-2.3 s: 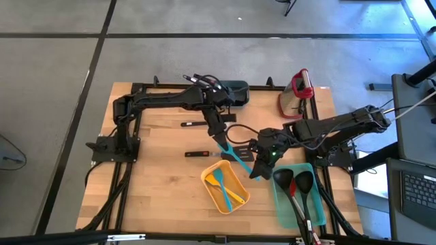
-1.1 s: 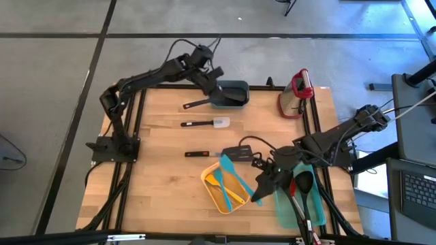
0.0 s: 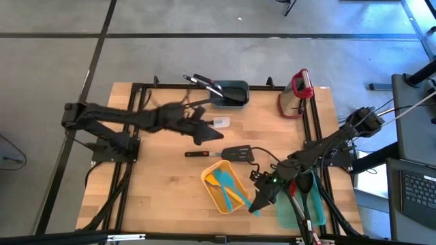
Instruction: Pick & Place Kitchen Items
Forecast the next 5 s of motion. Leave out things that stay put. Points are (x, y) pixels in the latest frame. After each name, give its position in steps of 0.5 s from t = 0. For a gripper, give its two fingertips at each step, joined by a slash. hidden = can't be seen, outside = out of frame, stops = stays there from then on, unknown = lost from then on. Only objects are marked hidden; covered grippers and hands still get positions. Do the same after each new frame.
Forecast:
teal silicone spoon: (236, 191) (243, 183) (236, 182) (228, 184) (227, 184) (227, 183) (228, 183) (227, 185) stops
robot's left gripper: (223, 136)/(224, 137) (217, 137)/(217, 138) (217, 140)/(217, 141) (217, 144)/(217, 144) (217, 145)/(217, 145) (217, 147)/(217, 147) (217, 150)/(217, 151) (215, 156)/(215, 157) (211, 167)/(211, 167) (211, 161)/(211, 162) (214, 146)/(214, 146)
robot's right gripper: (249, 212)/(249, 212) (253, 199)/(254, 199) (246, 203)/(246, 202) (240, 202)/(241, 201) (241, 200)/(243, 200) (238, 199)/(240, 199) (236, 195)/(242, 194) (223, 181)/(225, 182) (224, 165)/(222, 170) (226, 156)/(221, 162) (245, 144)/(232, 149)

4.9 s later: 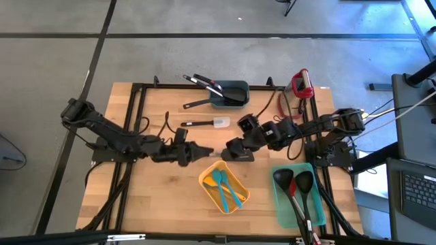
robot's left gripper: (213, 151)/(213, 151) (217, 126)/(216, 126) (212, 114)/(211, 114) (208, 112)/(208, 112) (207, 125)/(207, 125) (201, 128)/(201, 128) (204, 132)/(204, 134) (199, 128)/(200, 131) (194, 127)/(195, 130) (194, 128)/(195, 131) (191, 122)/(194, 123)
robot's right gripper: (241, 144)/(230, 149) (244, 152)/(230, 154) (238, 153)/(225, 155) (225, 131)/(215, 131) (229, 155)/(222, 156) (240, 159)/(232, 158) (241, 150)/(236, 147) (233, 126)/(237, 124) (221, 126)/(223, 126) (227, 116)/(230, 116) (226, 122)/(229, 122)

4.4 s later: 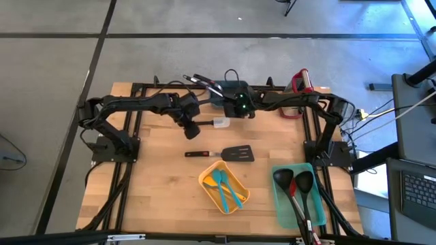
robot's left gripper: (193, 128)/(195, 130) (194, 124)/(197, 124) (188, 122)/(190, 122) (188, 121)/(191, 120) (181, 124)/(183, 123) (176, 127)/(178, 125) (176, 127)/(178, 125) (183, 125)/(185, 123) (185, 124)/(187, 123) (187, 127)/(189, 126) (195, 126)/(197, 125)

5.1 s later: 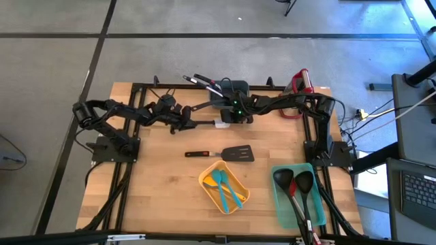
white spatula with black handle: (208, 122) (208, 122) (208, 122) (204, 124) (200, 127) (197, 119) (193, 113) (197, 120) (202, 123) (203, 123) (202, 127)
robot's left gripper: (196, 128)/(197, 126) (196, 123)/(197, 121) (197, 122)/(197, 122) (198, 124)/(198, 123) (187, 128)/(188, 128) (181, 127)/(181, 127) (173, 121)/(172, 121) (181, 135)/(181, 135) (184, 138)/(184, 138) (184, 139)/(184, 139) (186, 142)/(186, 142)
robot's right gripper: (227, 125)/(229, 125) (227, 125)/(229, 125) (226, 125)/(229, 125) (223, 125)/(226, 124) (226, 113)/(228, 113) (224, 138)/(227, 138) (227, 135)/(229, 136) (205, 134)/(205, 136) (195, 129)/(196, 131) (193, 126)/(194, 127) (191, 130)/(192, 130)

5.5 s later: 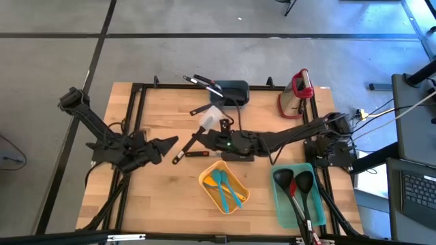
white spatula with black handle: (200, 132) (219, 163) (235, 183) (238, 192) (236, 193) (234, 193) (232, 193) stops
robot's left gripper: (179, 138)/(179, 139) (171, 132)/(172, 133) (171, 132)/(172, 134) (172, 132)/(173, 134) (172, 133)/(173, 136) stops
robot's right gripper: (193, 134)/(193, 134) (215, 163)/(216, 162) (243, 190)/(244, 190) (236, 197)/(237, 196) (232, 192)/(233, 191) (234, 195)/(235, 194) (229, 193)/(234, 191) (221, 187)/(226, 185) (227, 174)/(227, 174) (225, 170)/(225, 170) (229, 177)/(230, 177)

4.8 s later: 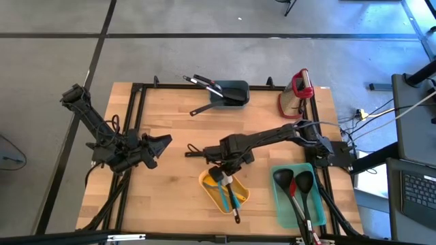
teal silicone spoon: (228, 188) (228, 189) (228, 189) (234, 192) (245, 197) (255, 202) (258, 203) (259, 205) (261, 209) (262, 211) (262, 218)
white spatula with black handle: (230, 194) (230, 196) (229, 195) (235, 197) (246, 202) (257, 207) (259, 208) (259, 210) (260, 215) (260, 217) (261, 222)
yellow plastic basket: (224, 188) (223, 188) (223, 189) (230, 191) (241, 195) (252, 199) (254, 200) (256, 202) (258, 206) (259, 209) (259, 216)
teal silicone spatula: (221, 188) (219, 189) (218, 190) (224, 192) (234, 197) (245, 201) (247, 202) (248, 204) (251, 208) (251, 211) (251, 218)
yellow silicone utensil: (223, 187) (222, 188) (222, 189) (228, 191) (239, 195) (249, 199) (252, 200) (253, 202) (255, 206) (255, 209) (255, 215)
robot's left gripper: (171, 137)/(172, 139) (171, 136)/(172, 139) (174, 146)/(174, 148) (183, 177)/(183, 177) (201, 181)/(201, 181) (227, 188)/(227, 188) (238, 174)/(238, 174) (242, 167)/(242, 167) (261, 178)/(261, 178) (253, 173)/(253, 173) (231, 191)/(231, 191)
robot's right gripper: (230, 174)/(230, 174) (228, 177)/(228, 177) (219, 164)/(219, 164) (225, 162)/(225, 162) (234, 173)/(234, 173) (253, 167)/(253, 167) (260, 170)/(260, 170) stops

